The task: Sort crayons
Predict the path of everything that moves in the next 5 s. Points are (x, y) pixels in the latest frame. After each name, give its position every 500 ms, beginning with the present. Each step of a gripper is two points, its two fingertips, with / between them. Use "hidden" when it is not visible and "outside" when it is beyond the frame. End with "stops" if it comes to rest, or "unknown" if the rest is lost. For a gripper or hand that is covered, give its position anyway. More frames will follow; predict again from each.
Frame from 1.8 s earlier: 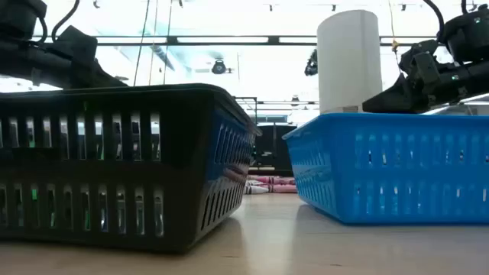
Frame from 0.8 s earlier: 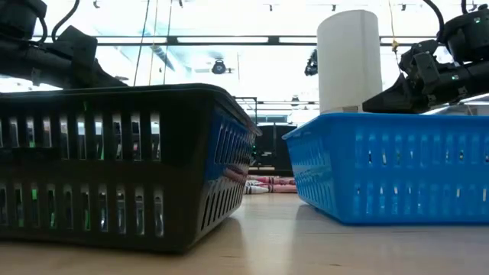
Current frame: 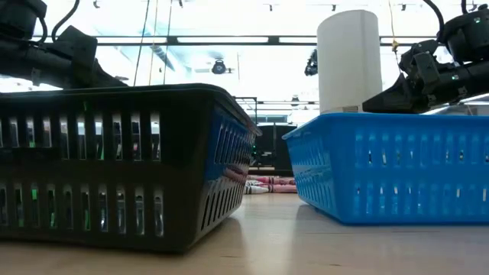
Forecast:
robot's left gripper: (130, 90)/(130, 90) (130, 89)/(130, 89) (132, 72)/(132, 72) (131, 63)/(131, 63) (128, 36)/(128, 36) (139, 17)/(139, 17) (160, 21)/(160, 21) (166, 51)/(169, 43) (164, 62)/(170, 50) (141, 90)/(148, 82) (141, 93)/(148, 87)
robot's right gripper: (362, 107)/(362, 110) (362, 107)/(362, 110) (361, 104)/(361, 107) (361, 75)/(362, 81) (338, 57)/(338, 63) (299, 42)/(299, 48) (275, 39)/(277, 44) (270, 66)/(271, 71) (275, 123)/(280, 130) (254, 145)/(260, 146) (266, 170)/(268, 170)

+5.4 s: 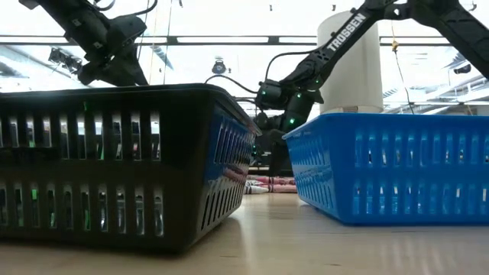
white crayon: hidden hidden (258, 154) (257, 121) (277, 110) (330, 146) (384, 181) (407, 199) (410, 205) stops
robot's left gripper: (141, 94)/(148, 88) (141, 94)/(148, 88) (140, 94)/(147, 87) (129, 99)/(134, 90) (129, 100)/(135, 92) (129, 100)/(134, 92) (129, 100)/(134, 92) (127, 101)/(132, 93) (131, 99)/(136, 91) stops
robot's right gripper: (268, 179)/(269, 179) (270, 181)/(270, 181) (258, 158)/(258, 158) (249, 112)/(250, 112) (279, 96)/(280, 97) (342, 88)/(342, 89) (394, 138)/(387, 143) (351, 101)/(345, 113) (281, 108)/(281, 114) (301, 125)/(301, 128) (335, 131)/(336, 134)

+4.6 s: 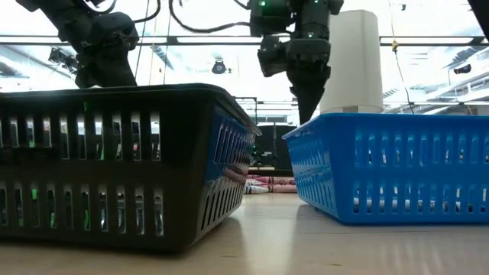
pink crayon: hidden hidden hidden hidden hidden hidden hidden hidden (357, 106) (347, 78) hidden
robot's left gripper: (133, 99)/(138, 92) (133, 99)/(138, 93) (133, 99)/(138, 93) (133, 99)/(138, 93) (133, 99)/(138, 92) (133, 99)/(138, 92) (133, 99)/(138, 93) (133, 99)/(138, 92) (133, 99)/(138, 92) (163, 43)/(160, 27) (166, 52)/(163, 35)
robot's right gripper: (304, 123)/(304, 126) (342, 134)/(344, 136) (364, 135)/(369, 137) (374, 164)/(379, 165) (369, 187)/(373, 186) (366, 186)/(369, 186) (365, 178)/(365, 178) (352, 152)/(353, 152) (348, 130)/(349, 131) (308, 56)/(308, 58) (330, 74)/(331, 76)

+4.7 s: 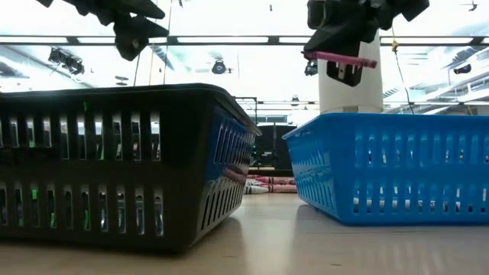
robot's left gripper: (168, 35)/(164, 19) (163, 70)/(161, 53) (165, 69)/(162, 52) (164, 64)/(161, 46) (166, 59)/(163, 42) (177, 64)/(178, 51) (180, 71)/(182, 60) stops
robot's right gripper: (306, 54)/(306, 56) (394, 90)/(395, 91) outside outside (459, 143)/(463, 145) (422, 160)/(430, 161) (394, 164)/(408, 166) (396, 167)/(408, 166) (397, 175)/(411, 174) (402, 183)/(414, 183) (385, 165)/(395, 167)

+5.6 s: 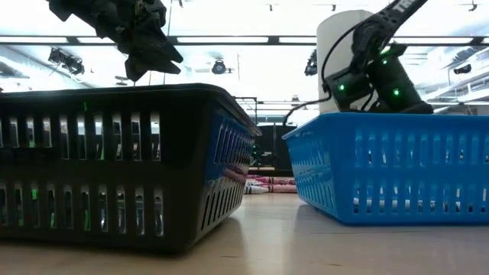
robot's right gripper: (439, 164)/(437, 162) (455, 181)/(447, 179) (449, 187)/(447, 187) (412, 162)/(411, 162) (445, 107)/(446, 108) outside (458, 84)/(467, 95) (352, 160)/(356, 162) (353, 192)/(357, 191) (360, 196)/(361, 195) (355, 178)/(356, 177)

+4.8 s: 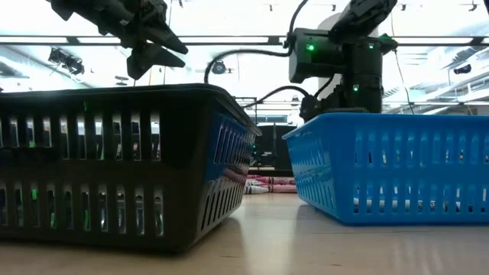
robot's left gripper: (185, 64)/(187, 52) (184, 66)/(186, 54) (189, 63)/(191, 55) (203, 33)/(207, 25) (203, 29)/(207, 20) (208, 38)/(213, 32) (209, 38)/(213, 30) (209, 40)/(214, 30) (212, 39)/(215, 27) (202, 65)/(207, 53) (203, 80)/(208, 68)
robot's right gripper: (361, 189)/(361, 188) (351, 146)/(352, 146) (413, 111)/(414, 112) outside outside outside outside outside (420, 102)/(430, 112) (324, 103)/(331, 111) (299, 122)/(305, 129)

